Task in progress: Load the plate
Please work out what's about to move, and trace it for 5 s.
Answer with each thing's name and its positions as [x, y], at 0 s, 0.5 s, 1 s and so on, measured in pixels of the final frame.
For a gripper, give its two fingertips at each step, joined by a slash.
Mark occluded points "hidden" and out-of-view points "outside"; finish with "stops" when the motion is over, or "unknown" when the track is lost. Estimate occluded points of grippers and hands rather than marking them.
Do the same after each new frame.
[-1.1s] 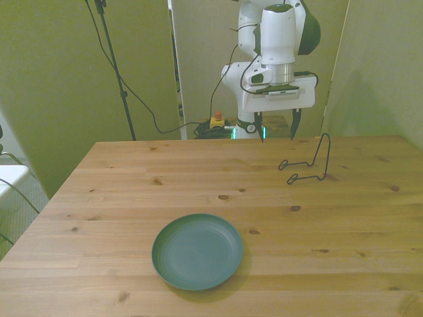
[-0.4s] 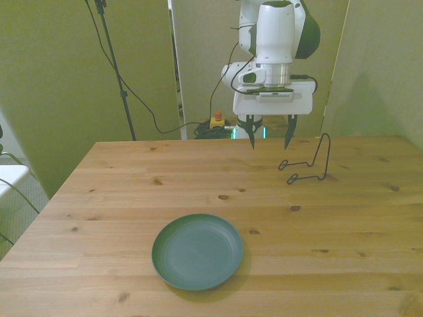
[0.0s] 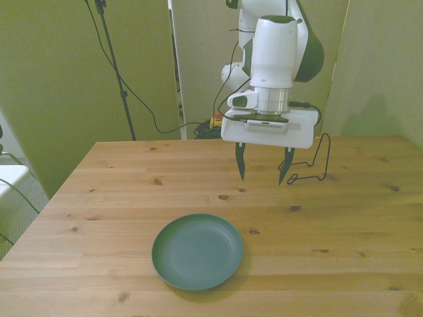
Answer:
green plate: [197, 252] [197, 252] [197, 252] [197, 252] [197, 252] [196, 252] [197, 245] [200, 233] [217, 237] [251, 219] [290, 174]
robot gripper: [243, 181]/[279, 185] [237, 201]/[275, 209] [225, 231]/[264, 249] [212, 236]/[249, 255] [210, 234]/[244, 254] [214, 237]/[240, 252] [223, 242]/[238, 251] [233, 248]/[236, 250] [254, 247]/[256, 249] [284, 211]/[288, 214] [318, 155]/[322, 157]

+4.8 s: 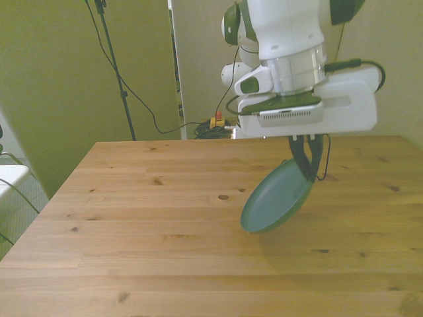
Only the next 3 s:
green plate: [277, 195] [309, 143] [303, 126] [317, 130] [316, 136] [313, 140] [312, 145]
robot gripper: [308, 180]/[312, 183] [332, 118]/[337, 118] [327, 99]/[330, 98] [339, 106]/[342, 104] [337, 112]/[340, 110] [333, 118]/[336, 116] [331, 123]/[335, 121]

